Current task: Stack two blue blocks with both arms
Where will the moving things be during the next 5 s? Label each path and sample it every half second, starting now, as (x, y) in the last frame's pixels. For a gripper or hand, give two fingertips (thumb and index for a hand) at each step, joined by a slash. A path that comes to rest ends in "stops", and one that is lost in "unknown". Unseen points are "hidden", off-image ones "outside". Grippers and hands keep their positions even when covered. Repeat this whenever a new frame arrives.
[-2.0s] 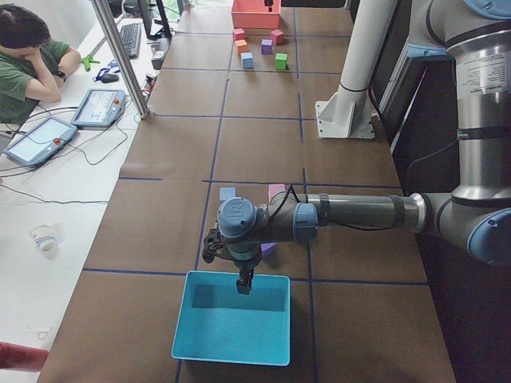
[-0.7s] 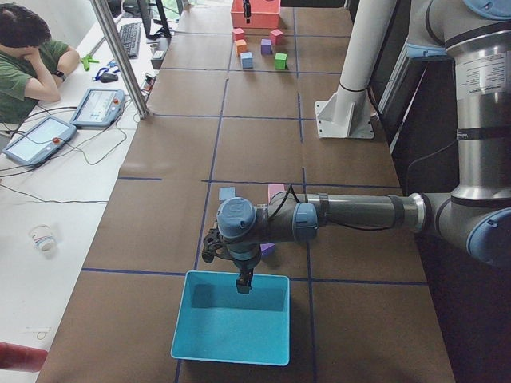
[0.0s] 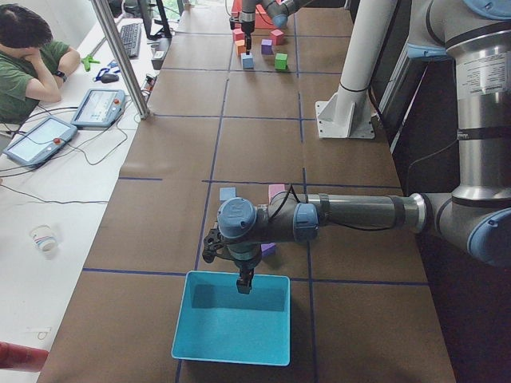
light blue block: (247, 61) (247, 61) (245, 62) (241, 68) (237, 79) (235, 100) (237, 107) (240, 114) stops
robot's left gripper: (249, 287)/(255, 258) (249, 287)/(255, 258) (249, 287)/(255, 258) (249, 287)/(256, 258) (249, 286)/(255, 257) (249, 286)/(255, 257) (249, 286)/(255, 257) (249, 286)/(255, 257) (246, 282)/(253, 253) (244, 278)/(252, 250) (223, 263)/(235, 236)
robot's right gripper: (248, 54)/(246, 47) (249, 60)/(247, 52) (249, 65)/(247, 57) (245, 67)/(244, 62) (238, 83)/(238, 77) (236, 108)/(237, 101) (239, 117)/(240, 110) (238, 118)/(241, 107) (231, 102)/(234, 91) (225, 65)/(226, 56) (235, 29)/(231, 21)

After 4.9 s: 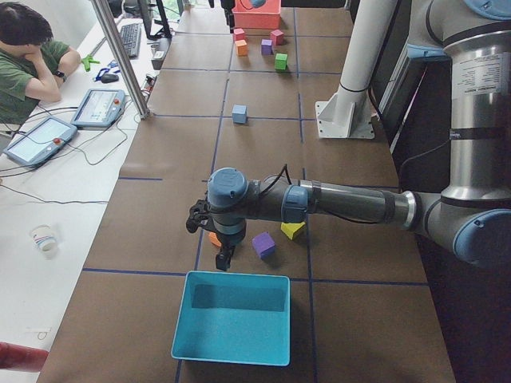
light blue block: hidden hidden (228, 198) (228, 198) (228, 198) (228, 198) (227, 193) (223, 161) (226, 128) (235, 103) (240, 102)
hand on the left: (24, 54)/(32, 45) (24, 54)/(32, 45) (25, 54)/(33, 44) (26, 53)/(36, 42) (28, 52)/(39, 41) (30, 51)/(41, 39) (30, 50)/(40, 38) (31, 50)/(39, 39) (32, 50)/(38, 41) (38, 49)/(41, 42) (51, 46)/(51, 39)
robot's left gripper: (227, 266)/(238, 239) (213, 246)/(225, 220) (219, 215)/(228, 193) (226, 201)/(228, 182) (227, 202)/(229, 184) (231, 206)/(232, 189) (229, 202)/(231, 191) (222, 177)/(224, 167) (228, 129)/(231, 121) (236, 107)/(238, 100) (240, 107)/(243, 100)
robot's right gripper: (232, 34)/(229, 26) (254, 7)/(249, 1) (269, 1)/outside stops

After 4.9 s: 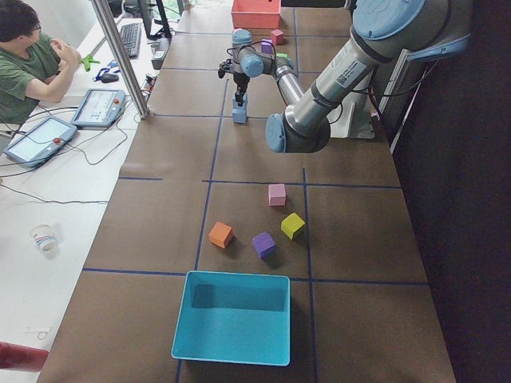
hand on the left: (53, 47)/(53, 41) (42, 40)/(42, 32) (34, 36)/(34, 27) (32, 38)/(35, 29) (31, 38)/(35, 29) (29, 37)/(34, 28) (29, 39)/(34, 30) (29, 41)/(34, 32) stops
robot's left gripper: (240, 106)/(243, 100) (240, 108)/(243, 102) (240, 109)/(243, 103) (239, 109)/(242, 101) (231, 105)/(236, 93) (225, 134)/(234, 121) (215, 180)/(229, 163) (224, 244)/(235, 219) (237, 275)/(245, 247) (241, 285)/(248, 256) (242, 286)/(250, 258)

